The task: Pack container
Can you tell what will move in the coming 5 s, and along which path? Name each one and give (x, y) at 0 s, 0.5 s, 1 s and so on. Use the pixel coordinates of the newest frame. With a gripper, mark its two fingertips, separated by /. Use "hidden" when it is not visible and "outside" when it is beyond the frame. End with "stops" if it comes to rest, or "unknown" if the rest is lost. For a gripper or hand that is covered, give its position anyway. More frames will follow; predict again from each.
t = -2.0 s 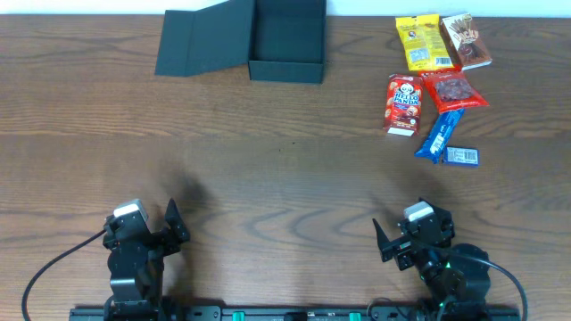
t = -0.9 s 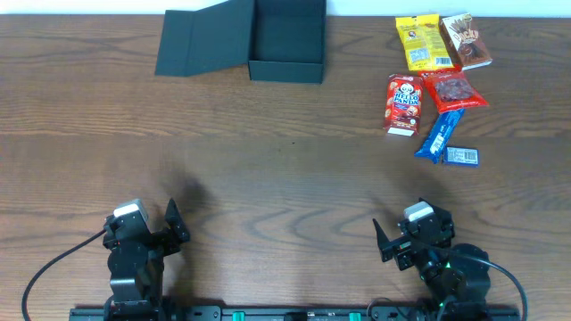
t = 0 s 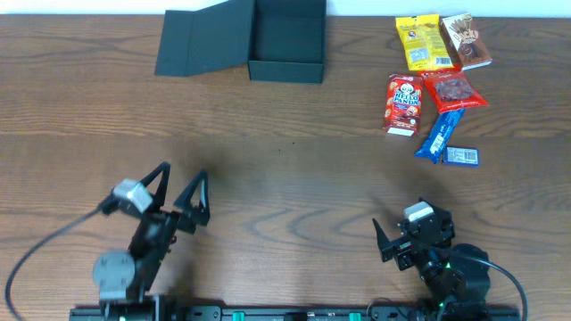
dark green box with hinged lid: (244, 39) (244, 39) (244, 39) (246, 50) (247, 64) (247, 71) (246, 77) (245, 80) (245, 80) (250, 82) (274, 92)
robot's left gripper: (168, 162)/(203, 170) (194, 68)/(229, 68) (266, 2)/(303, 12) (275, 39)/(308, 49) (267, 75)/(300, 84) (263, 104)/(298, 107) (280, 111)/(316, 102) (257, 97)/(293, 82) (251, 117)/(279, 98) (262, 126)/(273, 118) (252, 134)/(253, 134)

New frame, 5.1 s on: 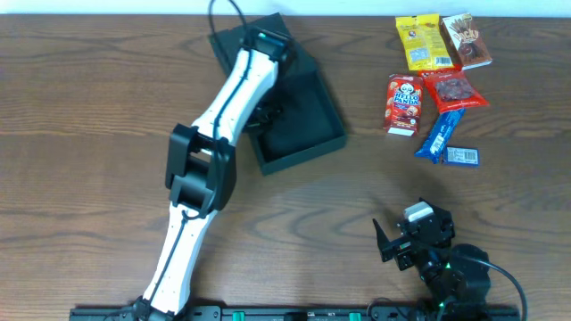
dark green box with hinged lid: (279, 95) (295, 93) stops
robot's left gripper: (254, 136)/(255, 135) (254, 126)/(255, 126) (239, 123)/(266, 128) (240, 83)/(281, 84) (178, 21)/(222, 8) (168, 21)/(212, 8) (174, 22)/(217, 9) stops
robot's right gripper: (375, 221)/(418, 200) (375, 221)/(418, 200) (375, 221)/(418, 200) (375, 221)/(418, 200) (375, 221)/(418, 200) (376, 198)/(423, 176) (430, 170)/(470, 164) (469, 53)/(521, 62) outside (443, 14)/(479, 21) (436, 28)/(470, 36)

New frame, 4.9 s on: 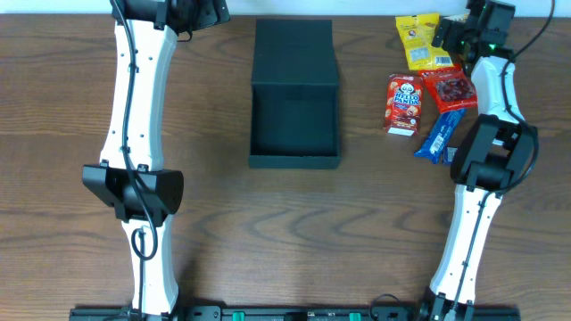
yellow snack bag: (424, 43) (418, 42) (391, 48) (389, 50) (389, 50) (389, 50) (389, 50) (390, 44) (401, 19) (330, 58) (275, 96)
brown Pocky box: (467, 41) (457, 42) (432, 46) (430, 47) (430, 47) (430, 47) (430, 47) (430, 47) (430, 47) hidden (430, 47)
robot's left gripper: (173, 19)/(217, 7) (173, 17)/(217, 4) (173, 16)/(217, 4) (172, 14)/(216, 2) (171, 12)/(216, 2) (171, 11)/(216, 2) (171, 11)/(216, 2) (170, 11)/(215, 2) (155, 16)/(201, 7) (89, 34)/(132, 15) (78, 43)/(118, 19)
robot's right gripper: (438, 28)/(472, 35) (413, 36)/(448, 42) (390, 43)/(425, 47) (384, 19)/(420, 19) (371, 40)/(408, 32) (373, 54)/(407, 47) (380, 55)/(396, 52) (391, 47)/(391, 47) outside (318, 57)/(318, 57) (278, 98)/(278, 98)

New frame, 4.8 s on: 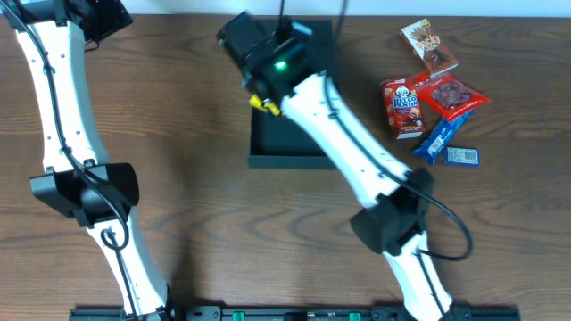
yellow snack bag: (273, 87) (277, 109) (277, 115) (277, 121) (277, 128) stops
robot's left gripper: (77, 42)/(118, 19) (78, 43)/(118, 19) (81, 42)/(120, 18) (81, 42)/(121, 18) (81, 42)/(121, 18) (81, 42)/(121, 18) (81, 42)/(121, 18) (81, 42)/(121, 18) (81, 42)/(121, 18) (82, 42)/(121, 18) (104, 53)/(144, 32)
robot's right gripper: (276, 81)/(276, 81) (279, 107)/(279, 107) (279, 118)/(279, 118) (257, 113)/(295, 120) (283, 86)/(283, 86) (273, 130)/(273, 130) (274, 133)/(274, 133) (296, 118)/(296, 118) (307, 126)/(307, 126) (289, 138)/(289, 138) (285, 124)/(285, 124)

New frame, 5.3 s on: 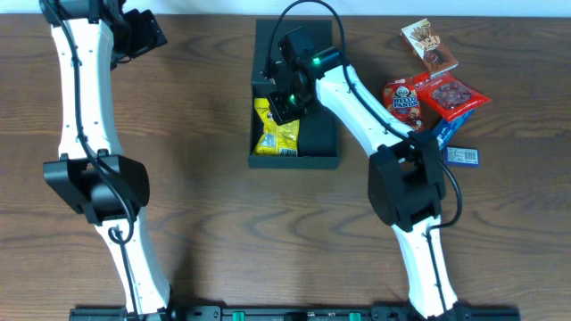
brown Pocky box: (430, 47) (430, 47) (430, 47) (430, 47) (430, 47) (430, 47) (430, 47) (427, 48) (416, 52) (397, 58) (378, 64)
red Hello Panda box: (403, 108) (403, 108) (403, 108) (403, 108) (403, 108) (403, 108) (403, 108) (403, 108) (400, 112) (395, 120) (388, 126)
red candy bag: (451, 95) (451, 95) (451, 95) (451, 95) (451, 95) (451, 95) (451, 95) (450, 95) (447, 97) (438, 101) (425, 105)
robot's left gripper: (118, 63)/(157, 43) (118, 63)/(157, 43) (120, 63)/(160, 43) (138, 54)/(178, 37) (144, 53)/(184, 37) stops
robot's right gripper: (274, 118)/(274, 118) (272, 121)/(272, 121) (337, 51)/(340, 50) (439, 26)/(458, 28) (429, 21)/(472, 23) (421, 28)/(458, 30) (431, 37)/(458, 38) (422, 47)/(445, 49) (408, 56)/(428, 57) (381, 67)/(398, 67) (371, 57)/(406, 43)

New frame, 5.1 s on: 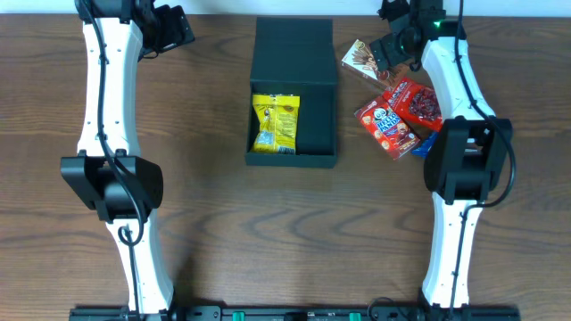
brown Pocky box: (374, 65) (374, 65) (374, 64) (374, 63) (375, 60) (377, 52) (347, 50) (329, 71) (314, 98) (312, 113) (313, 126)
robot's right gripper: (376, 53)/(411, 35) (372, 58)/(405, 38) (367, 73)/(399, 54) (366, 78)/(395, 61) (365, 74)/(388, 62) (365, 53)/(391, 46) (336, 46)/(360, 40) (320, 56)/(345, 46) (303, 101)/(326, 96) (305, 115)/(326, 117) (296, 119)/(336, 120)

